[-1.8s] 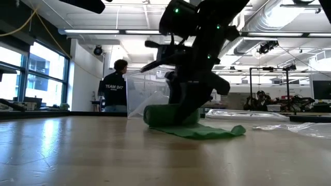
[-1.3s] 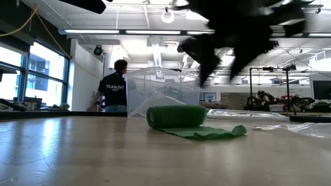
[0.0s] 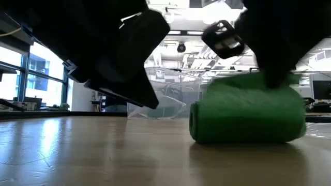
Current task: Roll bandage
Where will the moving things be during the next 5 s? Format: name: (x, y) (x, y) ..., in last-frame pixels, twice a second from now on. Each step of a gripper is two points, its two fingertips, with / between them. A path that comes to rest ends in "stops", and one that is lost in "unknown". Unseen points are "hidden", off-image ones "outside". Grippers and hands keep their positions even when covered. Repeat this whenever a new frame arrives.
green bandage roll: (248, 114) (271, 111) (290, 107) (292, 98) (289, 105) (282, 114) (275, 116) (267, 117) (266, 118) (266, 119) (276, 121)
robot's left gripper: (146, 103)/(157, 106) (181, 107)/(192, 110) (232, 109)/(241, 109) (226, 105)/(230, 105) (245, 91)/(248, 91) (245, 93)/(248, 93) (245, 93)/(248, 92) (246, 92)/(249, 92) (229, 96)/(232, 95) (232, 107)/(244, 104) (237, 105)/(252, 98)
robot's right gripper: (267, 91)/(266, 91) (303, 76)/(303, 76) outside (326, 36)/(326, 36) (300, 54)/(300, 54) (258, 82)/(258, 82) (244, 103)/(244, 103) (252, 110)/(243, 105) (276, 93)/(259, 97) (276, 117)/(261, 120) (282, 109)/(261, 111)

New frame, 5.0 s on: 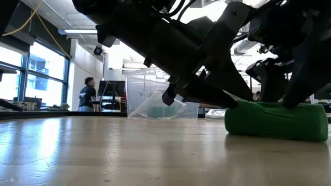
green bandage roll: (276, 121) (274, 121) (272, 120) (272, 120) (272, 120) (268, 117) (262, 113) (258, 97) (259, 52) (261, 13) hidden
robot's left gripper: (237, 105)/(252, 98) (247, 111)/(249, 111) (216, 101)/(216, 101) (230, 102)/(241, 97) (224, 111)/(246, 98) (221, 124)/(244, 114) (219, 126)/(241, 118) (219, 118)/(237, 110) (194, 17)/(206, 8) outside outside
robot's right gripper: (282, 109)/(261, 111) (274, 110)/(255, 110) (265, 100)/(251, 100) (281, 97)/(264, 98) outside/(325, 115) (308, 119)/(289, 110) (275, 126)/(263, 116) (264, 102)/(263, 101) (276, 13)/(276, 13) outside outside

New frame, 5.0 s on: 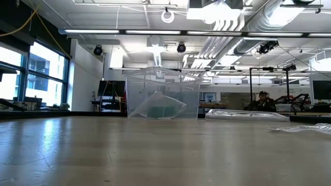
green bandage roll: hidden hidden (286, 3) (248, 8) (237, 17) (213, 30) (246, 53) (220, 104) (182, 116) (188, 119) (205, 122)
robot's left gripper: outside outside outside outside outside outside (211, 9)/(212, 8) (206, 91)/(206, 91) (165, 107)/(166, 107) (203, 80)/(203, 80) (188, 130)/(188, 129)
robot's right gripper: outside outside outside outside outside outside/(294, 8) outside/(295, 17) outside/(314, 6) (273, 109)/(246, 105) outside (257, 127)/(231, 120)

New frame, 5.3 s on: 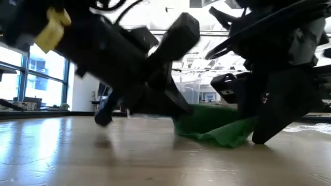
green bandage roll: (215, 124) (209, 91) (217, 83) (212, 62) (230, 52) (249, 43) (252, 31) (247, 18) (227, 22) (181, 66) (177, 61)
robot's left gripper: (188, 115)/(188, 115) (166, 63)/(167, 63) (159, 90)/(160, 90) (184, 68)/(185, 68) (205, 64)/(206, 64) (213, 29)/(214, 28) (198, 1)/outside outside outside (149, 59)/(149, 58) (150, 46)/(150, 45)
robot's right gripper: (259, 159)/(242, 154) outside outside outside (211, 31)/(211, 31) (219, 65)/(215, 66) (236, 83)/(221, 86) (214, 49)/(205, 54) (205, 52)/(197, 59) (243, 36)/(222, 35) (190, 31)/(177, 20)

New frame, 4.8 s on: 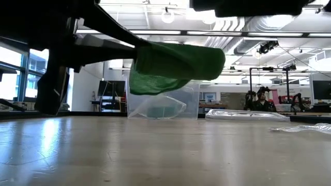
green bandage roll: (176, 65) (178, 55) (178, 56) (187, 51) (244, 18) hidden hidden hidden hidden hidden hidden
robot's left gripper: (148, 52)/(149, 51) (152, 42)/(152, 41) (152, 42)/(152, 41) (150, 34)/(151, 33) outside outside outside outside outside outside outside
robot's right gripper: (212, 15)/(194, 9) (174, 41)/(166, 29) (168, 35)/(168, 35) (173, 5)/(173, 5) (254, 45)/(240, 47) outside/(253, 4) outside outside outside outside outside

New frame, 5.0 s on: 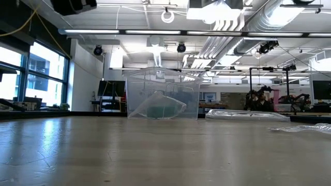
green bandage roll: hidden hidden hidden hidden hidden hidden hidden (174, 59) (170, 111) (169, 109) (168, 108)
robot's left gripper: outside outside outside outside outside outside outside (151, 48)/(152, 47) (148, 103)/(148, 102) (148, 104)/(148, 103) (138, 132)/(138, 131)
robot's right gripper: outside outside outside outside (186, 6)/(186, 6) outside outside (163, 44)/(163, 44) (161, 109)/(161, 109) (153, 102)/(153, 103) (161, 98)/(157, 102)

